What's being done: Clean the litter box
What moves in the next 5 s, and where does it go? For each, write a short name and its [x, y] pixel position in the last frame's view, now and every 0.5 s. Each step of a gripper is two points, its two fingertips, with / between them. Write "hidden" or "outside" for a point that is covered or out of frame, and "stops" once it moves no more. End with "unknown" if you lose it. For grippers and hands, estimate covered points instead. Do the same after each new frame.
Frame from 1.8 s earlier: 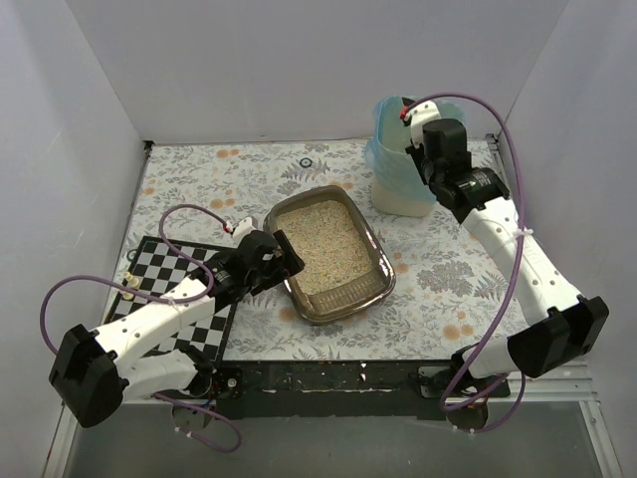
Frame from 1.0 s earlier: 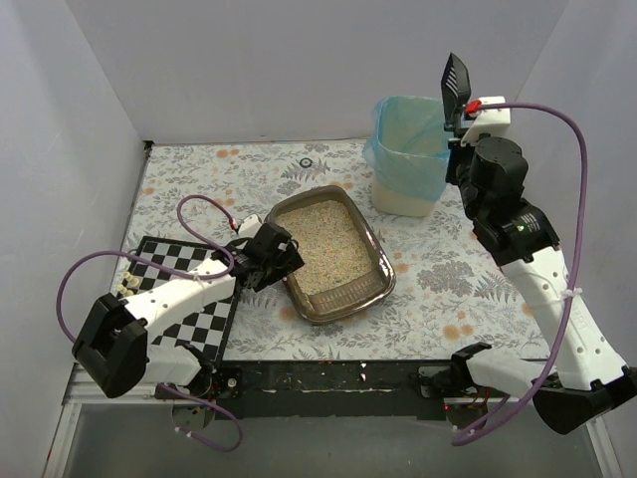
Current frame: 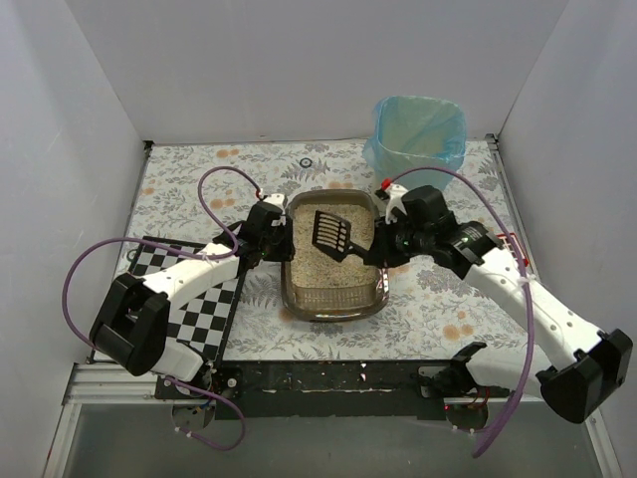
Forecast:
brown litter box: [333, 255] [331, 260] [331, 260] [328, 266] [326, 266] [326, 266] [326, 266] [326, 269] [321, 262] [319, 263] [317, 265]
black slotted scoop: [341, 241] [316, 245] [324, 241] [329, 231] [317, 236] [334, 240] [322, 239] [344, 242] [314, 238] [304, 235] hidden
robot's left gripper: [283, 251]/[294, 251] [289, 249]/[292, 249] [288, 249]/[291, 249] [283, 256]/[286, 256] [281, 259]/[284, 259] [277, 262]/[281, 261] [278, 265]/[281, 264] [277, 267]/[280, 266] [275, 267]/[278, 265] [271, 267]/[274, 266] [264, 272]/[269, 269]
robot's right gripper: [366, 259]/[368, 259] [332, 254]/[333, 254] [342, 247]/[343, 248] [347, 239]/[349, 239] [335, 242]/[336, 242] [351, 253]/[353, 253] [329, 250]/[330, 251] [352, 255]/[353, 256] [313, 247]/[313, 248] [308, 252]/[309, 252] [329, 263]/[330, 264]

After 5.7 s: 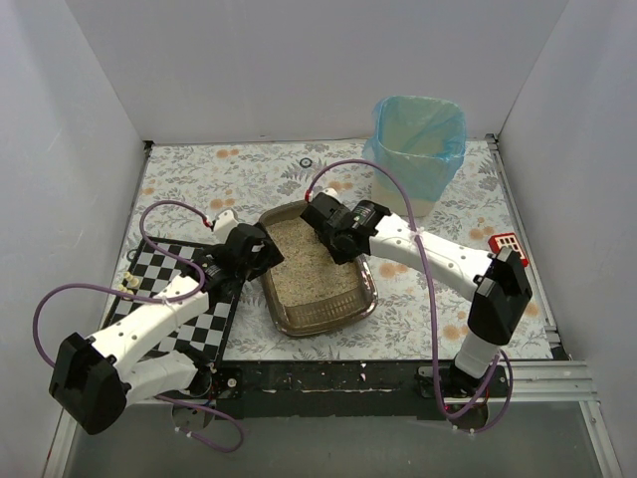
brown litter box: [317, 267] [317, 267] [317, 267] [316, 267] [315, 267] [314, 267] [313, 276] [319, 278] [325, 285] stops
black slotted scoop: hidden hidden hidden [314, 244] [312, 231] [320, 237] [319, 251] [316, 297] [329, 293] [340, 264] [347, 259]
robot's left gripper: [250, 267]/[277, 252] [257, 270]/[280, 257] [258, 272]/[280, 259] [259, 274]/[280, 261] [256, 281]/[274, 272] [265, 280]/[276, 276] [265, 285]/[275, 282] [270, 277]/[280, 276] [281, 265]/[295, 268] [270, 252]/[304, 247] [251, 330]/[277, 305]
robot's right gripper: [346, 254]/[347, 254] [348, 247]/[349, 246] [349, 248]/[350, 247] [325, 281]/[325, 280] [338, 262]/[339, 261] [345, 270]/[347, 269] [343, 276]/[344, 276] [345, 316]/[346, 315] [362, 308]/[363, 307] [367, 294]/[369, 293] [371, 292]/[372, 291]

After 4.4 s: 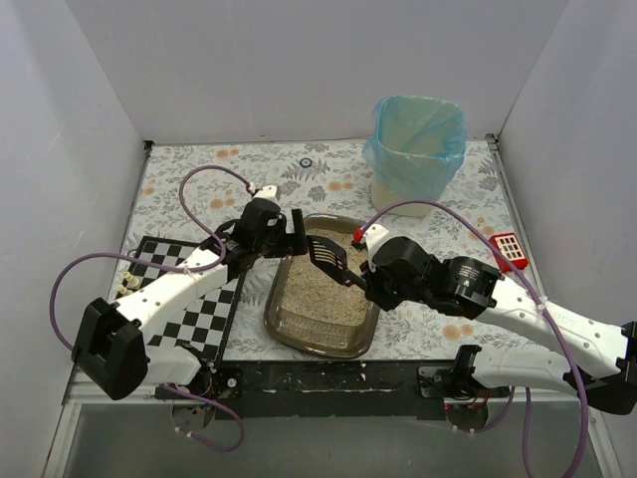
brown litter box: [325, 285] [325, 285] [325, 285] [339, 267] [351, 254] stops
black slotted scoop: [337, 266] [347, 258] [347, 261] [352, 269] [337, 269] [337, 258] [351, 246] [329, 266] [340, 261] [351, 256] [357, 251]
robot's left gripper: [273, 245]/[307, 242] [248, 324]/[276, 299] [272, 332]/[290, 314] [277, 293]/[294, 284] [283, 272]/[301, 268] [269, 275]/[301, 268] [266, 273]/[298, 264] [268, 272]/[300, 263] [267, 271]/[299, 262] [268, 249]/[301, 241] [288, 235]/[316, 238]
robot's right gripper: [368, 293]/[369, 292] [372, 292]/[373, 291] [369, 294]/[370, 293] [376, 300]/[377, 300] [362, 293]/[363, 292] [367, 276]/[368, 276] [369, 272]/[370, 272] [352, 288]/[353, 287] [380, 257]/[381, 257] [375, 280]/[376, 280] [382, 279]/[384, 278]

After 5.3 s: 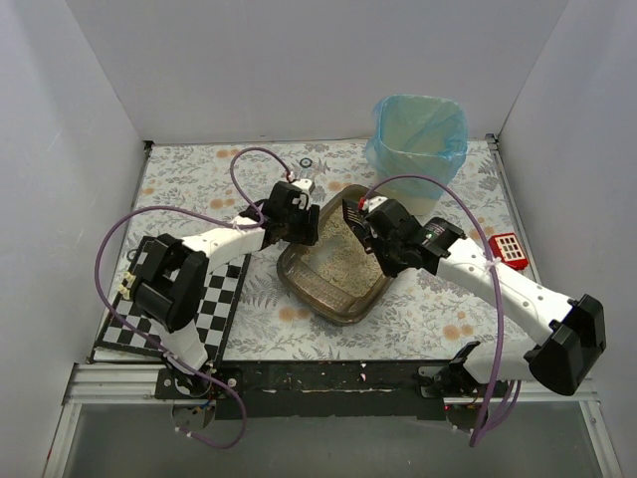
brown litter box: [347, 254] [328, 244] [321, 260] [320, 261] [320, 261] [319, 263] [325, 265] [328, 268] [328, 269] [328, 269] [323, 262]
black slotted scoop: [362, 230] [356, 230] [337, 236] [345, 247] [348, 253] [353, 262] [360, 251] [362, 245] [359, 249] [355, 253] [349, 248]
robot's left gripper: [300, 235]/[316, 238] [279, 262]/[284, 261] [275, 298]/[287, 292] [271, 270]/[308, 255] [275, 199]/[309, 208] [274, 211]/[296, 221] [252, 271]/[276, 267] [253, 289]/[288, 277] [249, 281]/[283, 268] [257, 279]/[273, 273] [257, 283]/[272, 276]
robot's right gripper: [385, 266]/[386, 265] [374, 266]/[375, 265] [358, 272]/[359, 271] [366, 285]/[367, 284] [371, 292]/[372, 292] [376, 304]/[377, 303] [372, 284]/[373, 283] [383, 278]/[384, 277] [375, 283]/[376, 282] [374, 287]/[375, 287] [366, 282]/[367, 282]

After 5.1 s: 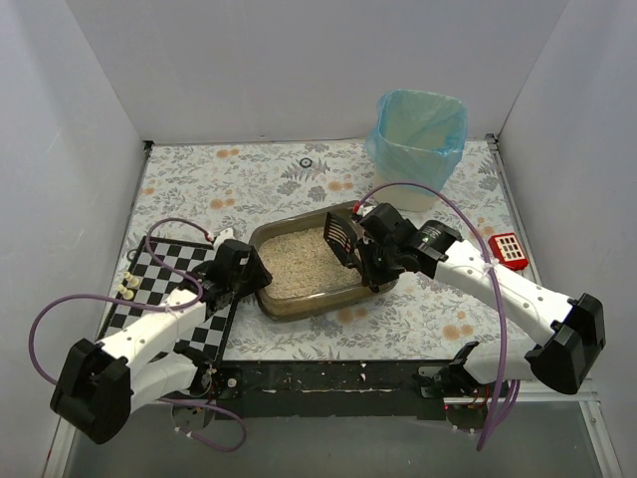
brown litter box: [322, 261] [322, 259] [322, 259] [320, 260] [319, 260] [319, 260] [319, 260] [326, 265] [332, 270] stops
black slotted scoop: [348, 247] [332, 241] [316, 235] [314, 235] [311, 236] [305, 238] [307, 238] [323, 240] [337, 242] [337, 248] [332, 263]
robot's left gripper: [257, 284]/[271, 277] [261, 293]/[273, 285] [262, 295]/[273, 287] [262, 297]/[273, 289] [264, 299]/[274, 291] [265, 300]/[274, 292] [267, 299]/[276, 292] [263, 294]/[275, 286] [257, 292]/[278, 281] [254, 269]/[284, 255] [290, 241]/[313, 248]
robot's right gripper: [365, 282]/[367, 281] [352, 277]/[354, 277] [341, 273]/[342, 272] [342, 273]/[343, 272] [339, 274]/[340, 273] [334, 276]/[335, 275] [333, 277]/[333, 277] [350, 274]/[351, 273] [360, 275]/[361, 275] [361, 283]/[362, 282] [360, 298]/[361, 298]

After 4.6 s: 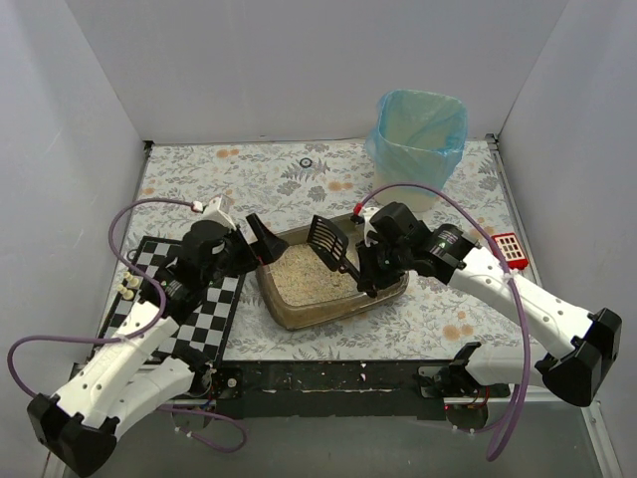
black slotted scoop: [336, 250] [331, 268] [327, 281] [326, 271] [325, 263] [324, 264] [350, 243] hidden [336, 240] [336, 246] [334, 249]
robot's left gripper: [258, 254]/[287, 243] [296, 246]/[316, 255] [312, 261]/[312, 261] [304, 256]/[304, 256] [299, 255]/[300, 254] [299, 256]/[300, 255] [276, 257]/[296, 242] [251, 271]/[278, 251] [253, 277]/[280, 256] [252, 283]/[278, 263] [249, 290]/[275, 270]
robot's right gripper: [360, 287]/[361, 286] [361, 304]/[362, 303] [363, 314]/[364, 313] [368, 281]/[390, 276] [364, 263]/[375, 266] [360, 263]/[361, 264] [367, 231]/[369, 231] [353, 237]/[356, 235] [333, 242]/[334, 240] [335, 253]/[336, 250] [329, 259]/[330, 257]

